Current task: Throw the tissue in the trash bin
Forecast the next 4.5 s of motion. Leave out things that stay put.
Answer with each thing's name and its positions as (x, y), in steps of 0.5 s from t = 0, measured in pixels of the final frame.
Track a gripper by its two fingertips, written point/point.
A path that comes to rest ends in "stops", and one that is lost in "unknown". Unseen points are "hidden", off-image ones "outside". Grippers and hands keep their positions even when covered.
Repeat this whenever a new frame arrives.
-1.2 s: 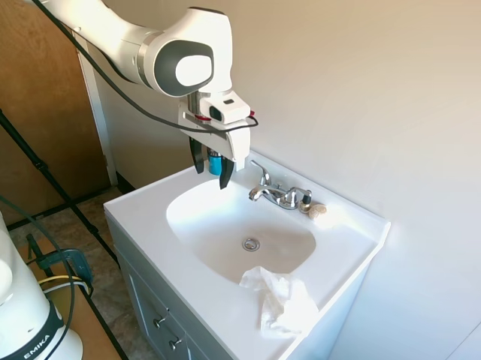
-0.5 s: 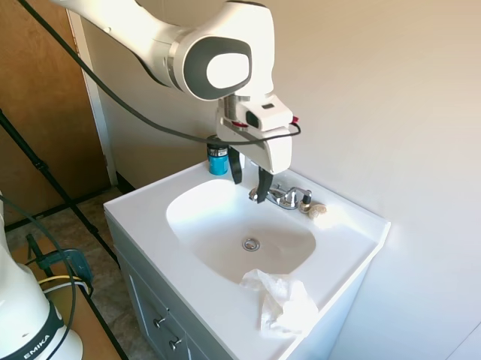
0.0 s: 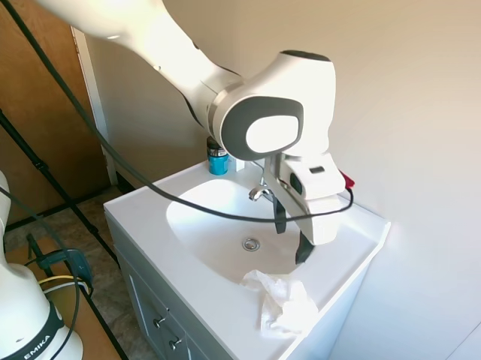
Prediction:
crumpled white tissue: (283, 301) (283, 301) (284, 302) (285, 301) (292, 294) (255, 247) (212, 194) (171, 145) hidden hidden
robot gripper with black fingers: (281, 232)/(298, 263) (287, 268)/(301, 303) (289, 277)/(302, 311) (292, 282)/(302, 306) (299, 280)/(303, 289) (261, 234)/(264, 239) (215, 181)/(218, 185) (172, 133)/(175, 135) (164, 148)/(167, 150) (156, 163)/(159, 166)

